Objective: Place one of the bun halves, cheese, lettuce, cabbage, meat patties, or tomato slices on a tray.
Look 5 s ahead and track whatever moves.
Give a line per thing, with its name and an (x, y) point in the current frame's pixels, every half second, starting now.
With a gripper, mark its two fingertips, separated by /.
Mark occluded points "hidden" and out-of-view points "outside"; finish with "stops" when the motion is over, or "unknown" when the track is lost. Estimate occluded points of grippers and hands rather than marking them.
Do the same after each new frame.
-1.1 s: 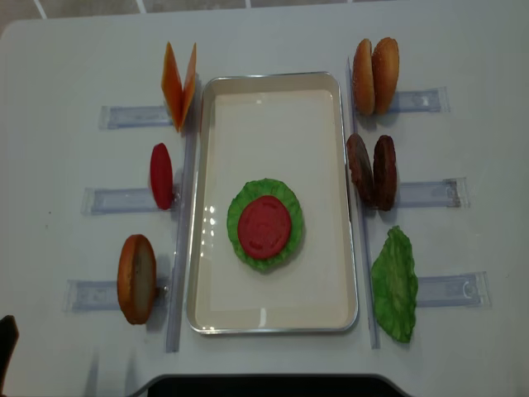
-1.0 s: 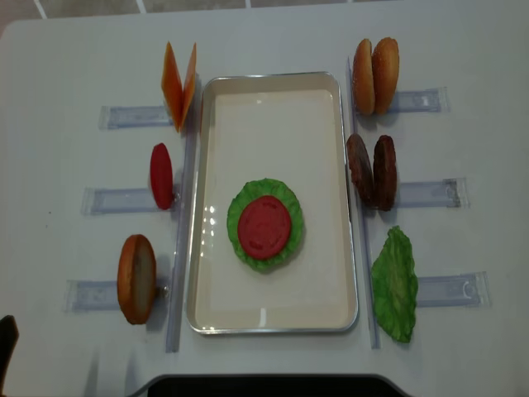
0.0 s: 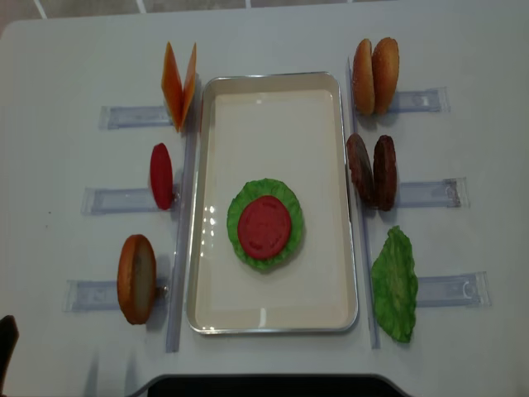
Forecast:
brown meat patty: (360, 170) (360, 170) (360, 170) (360, 170) (360, 170) (360, 170) (361, 170) (351, 168) (319, 166) (274, 170) (249, 190)
right black gripper: outside outside outside (395, 109)/(441, 102) (370, 129)/(414, 121) (346, 149)/(386, 140) (334, 168)/(368, 158) (334, 175)/(355, 168) (307, 169)/(322, 165) (269, 171)/(277, 170) (245, 190)/(252, 191)

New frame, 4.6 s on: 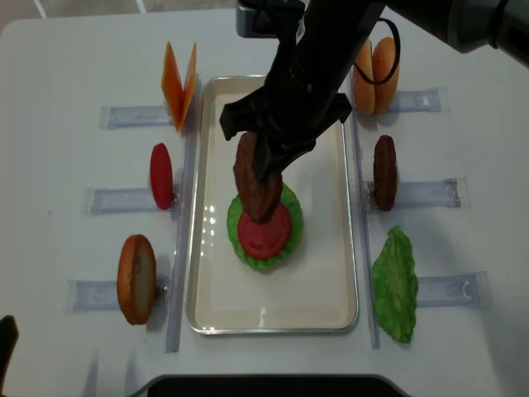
brown meat patty: (258, 177) (248, 192) (241, 207) (252, 217) (259, 220) (264, 215) (271, 209) stops
right black gripper: (253, 178)/(261, 178) (244, 192)/(251, 193) (239, 206)/(244, 209) (250, 215)/(256, 218) (257, 216)/(263, 219) (258, 204)/(274, 200) (277, 161)/(324, 136) (317, 110)/(372, 81) outside outside outside

